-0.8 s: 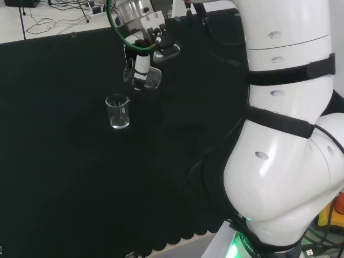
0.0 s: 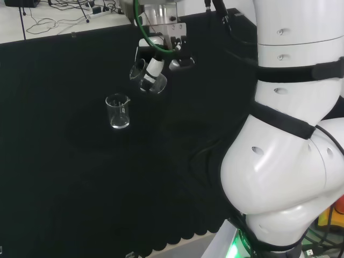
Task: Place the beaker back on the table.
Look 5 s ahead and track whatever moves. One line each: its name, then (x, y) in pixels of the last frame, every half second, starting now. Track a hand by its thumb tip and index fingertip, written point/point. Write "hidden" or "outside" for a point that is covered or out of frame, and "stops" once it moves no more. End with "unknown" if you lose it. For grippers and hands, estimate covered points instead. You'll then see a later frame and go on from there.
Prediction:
clear glass beaker: (148, 77) (148, 80) (149, 85) (151, 86) (150, 88) (150, 90) (150, 91) stops
white and black robot hand: (144, 90)/(135, 70) (143, 91)/(137, 71) (144, 96)/(140, 75) (145, 96)/(142, 76) (144, 96)/(142, 77) (143, 98)/(141, 78) (143, 99)/(142, 80) (143, 101)/(142, 82) stops

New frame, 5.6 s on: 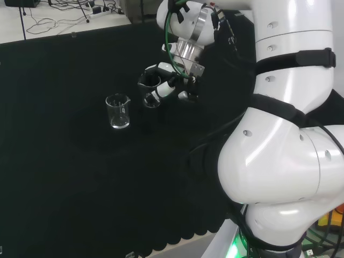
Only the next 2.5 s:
white and black robot hand: (147, 101)/(142, 77) (146, 102)/(139, 77) (144, 101)/(136, 75) (146, 97)/(137, 71) (149, 87)/(141, 60) (152, 78)/(145, 49)

